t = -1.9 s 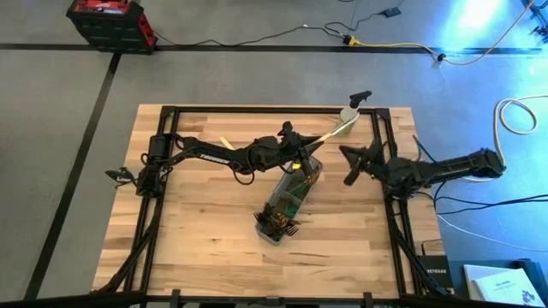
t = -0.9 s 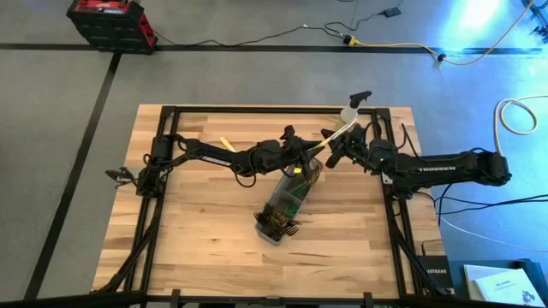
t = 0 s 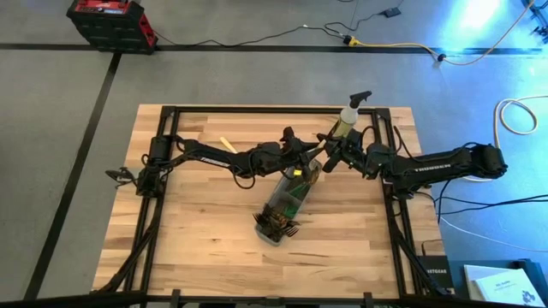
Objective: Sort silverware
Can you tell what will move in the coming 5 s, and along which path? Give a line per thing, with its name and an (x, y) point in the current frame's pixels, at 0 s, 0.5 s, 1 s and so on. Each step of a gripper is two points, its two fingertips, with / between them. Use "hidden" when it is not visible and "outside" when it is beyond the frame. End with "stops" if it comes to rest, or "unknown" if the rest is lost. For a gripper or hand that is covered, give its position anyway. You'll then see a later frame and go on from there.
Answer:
cream-handled knife: (326, 139) (315, 157) (313, 159) (308, 171) stops
robot's left gripper: (321, 145)/(322, 147) (320, 144)/(323, 149) (320, 142)/(322, 148) (305, 116)/(309, 122) (262, 104)/(265, 109) (242, 137)/(244, 142) (230, 135)/(228, 140) (229, 134)/(224, 140) (232, 134)/(225, 143) (233, 141)/(226, 149) (230, 144)/(226, 148)
robot's right gripper: (316, 138)/(316, 138) (315, 139)/(315, 139) (315, 139)/(315, 139) (312, 145)/(312, 145) (312, 148)/(312, 148) (309, 155)/(309, 155) (307, 163)/(307, 163) (307, 168)/(307, 168) stops

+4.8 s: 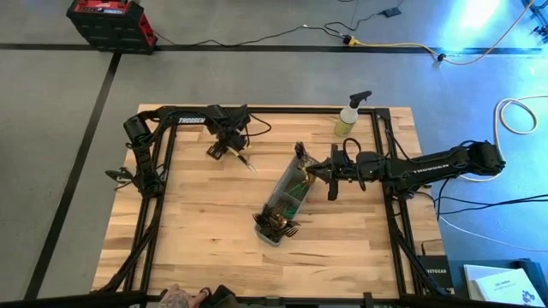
robot's left gripper: (232, 143)/(227, 149) (225, 146)/(223, 148) (219, 141)/(219, 141) (217, 114)/(217, 114) (234, 141)/(232, 149) (228, 148)/(224, 165) (222, 151)/(218, 167) (222, 150)/(218, 162) (220, 154)/(219, 159) (221, 158)/(220, 160) (223, 160)/(222, 162)

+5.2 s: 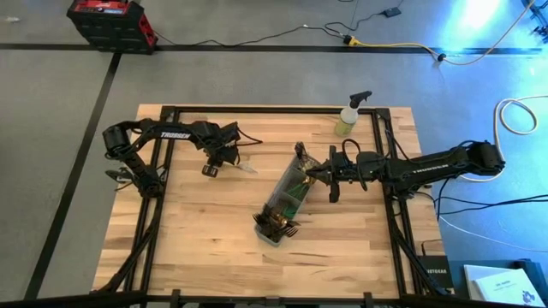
robot's left gripper: (222, 160)/(221, 164) (220, 162)/(220, 164) (220, 163)/(220, 163) (220, 156)/(220, 156) (218, 158)/(217, 165) (212, 160)/(211, 166) (212, 162)/(212, 165) stops

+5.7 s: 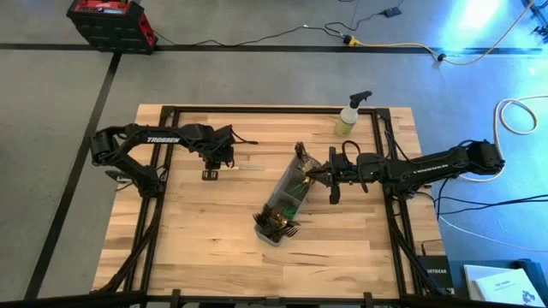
cream-handled knife: (239, 168) (239, 168) (239, 168) (239, 168) (239, 168) (238, 169) (238, 170) (245, 162) (253, 133) (263, 115) (269, 117)
robot's left gripper: (219, 163)/(219, 166) (237, 162)/(236, 169) (227, 158)/(229, 166) (218, 160)/(220, 168) (220, 171)/(221, 178) (221, 171)/(222, 178) (223, 174)/(224, 177) (228, 168)/(229, 170) (243, 145)/(244, 148) (242, 117)/(244, 121) (247, 122)/(250, 125)
robot's right gripper: (305, 174)/(305, 174) (305, 175)/(305, 175) (306, 176)/(306, 176) (305, 176)/(305, 176) (305, 176)/(305, 176) (305, 176)/(305, 176) (305, 176)/(305, 176) (305, 176)/(305, 176) (309, 168)/(309, 168) (297, 156)/(297, 153) (270, 153)/(270, 138)

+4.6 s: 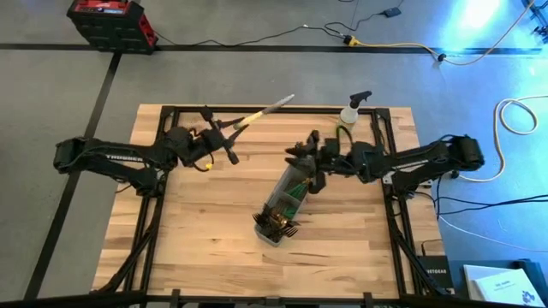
cream-handled knife: (265, 112) (270, 118) (276, 125) (284, 130) (290, 133) (290, 133) (290, 133) (313, 140) (327, 149) (313, 158) (307, 156)
robot's left gripper: (245, 119)/(248, 123) (249, 124)/(251, 128) (255, 130)/(257, 134) (265, 137)/(267, 141) (269, 138)/(271, 142) (269, 138)/(273, 145) (267, 134)/(275, 147) (268, 129)/(276, 146) (272, 141)/(277, 157) stops
robot's right gripper: (287, 158)/(287, 151) (266, 151)/(267, 136) (264, 139)/(268, 126) (265, 137)/(269, 124) (265, 135)/(266, 132) (265, 136)/(265, 134) (265, 136)/(266, 135) (285, 135)/(285, 134) (308, 159)/(308, 158) (306, 159)/(307, 158) (299, 163)/(300, 162)

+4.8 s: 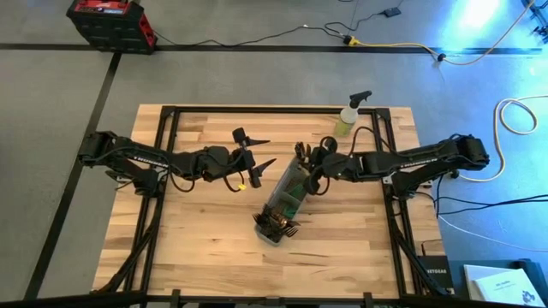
cream-handled knife: hidden hidden hidden hidden hidden hidden (310, 168) (310, 168) (305, 162) (299, 139) (299, 119)
cream-handled knife: (308, 157) (306, 155) hidden hidden hidden hidden (305, 154) (305, 154) (301, 148) (297, 125) (298, 104)
gray cutlery basket: (287, 199) (289, 198) (290, 197) (290, 197) (290, 197) (290, 197) (290, 197) (290, 197) (280, 186) (266, 157) (268, 134)
robot's left gripper: (270, 142)/(275, 158) (270, 143)/(275, 159) (270, 143)/(275, 159) (270, 144)/(275, 160) (269, 143)/(274, 159) (260, 140)/(266, 154) (244, 209)/(244, 210) (247, 232)/(247, 232) (240, 229)/(240, 229) (228, 229)/(228, 229) (234, 219)/(234, 219)
robot's right gripper: (299, 163)/(300, 162) (301, 161)/(302, 159) (300, 158)/(303, 153) (293, 145)/(295, 137) (282, 143)/(282, 143) (292, 147)/(292, 147) (315, 243)/(315, 242) (306, 226)/(306, 226) (285, 207)/(285, 207) (269, 175)/(269, 175) (271, 150)/(271, 150)

